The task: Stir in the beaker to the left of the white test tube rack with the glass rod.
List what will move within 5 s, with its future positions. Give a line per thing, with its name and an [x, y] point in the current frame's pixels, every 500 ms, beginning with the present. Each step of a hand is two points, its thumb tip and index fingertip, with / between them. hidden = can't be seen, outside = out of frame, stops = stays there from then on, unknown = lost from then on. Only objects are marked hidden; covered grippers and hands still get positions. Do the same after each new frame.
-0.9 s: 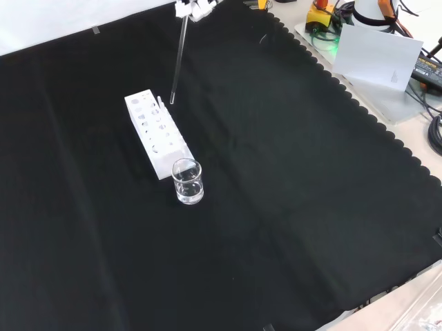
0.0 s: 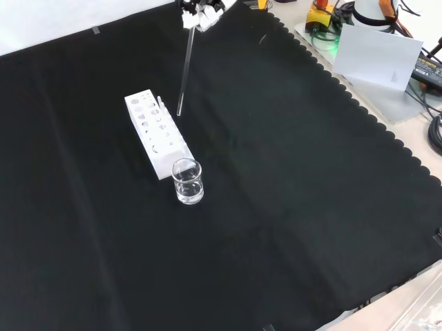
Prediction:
glass stirring rod: [186, 69] [193, 85] [198, 102] [195, 116] [191, 129] [189, 138] [188, 145] [193, 150] [195, 153] [180, 152] [175, 145]
white robot hand: [200, 27]/[189, 24] [205, 43]/[195, 42] [209, 60]/[200, 59] [205, 75]/[196, 75] [200, 90]/[191, 90] [197, 100]/[187, 102] [196, 108]/[186, 111] [200, 113]/[190, 117] [201, 118]/[192, 122] [183, 117]/[173, 121] [177, 108]/[167, 110]

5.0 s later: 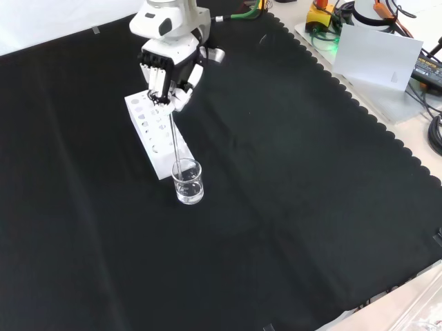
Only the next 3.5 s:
glass stirring rod: [175, 145] [186, 146] [186, 157] [180, 149] [189, 150] [196, 157] [188, 157] [188, 152]
white robot hand: [177, 108]/[167, 110] [191, 108]/[181, 112] [190, 123]/[180, 128] [184, 113]/[174, 116] [194, 113]/[185, 117] [204, 122]/[195, 127] [196, 123]/[187, 128] [196, 117]/[187, 122]

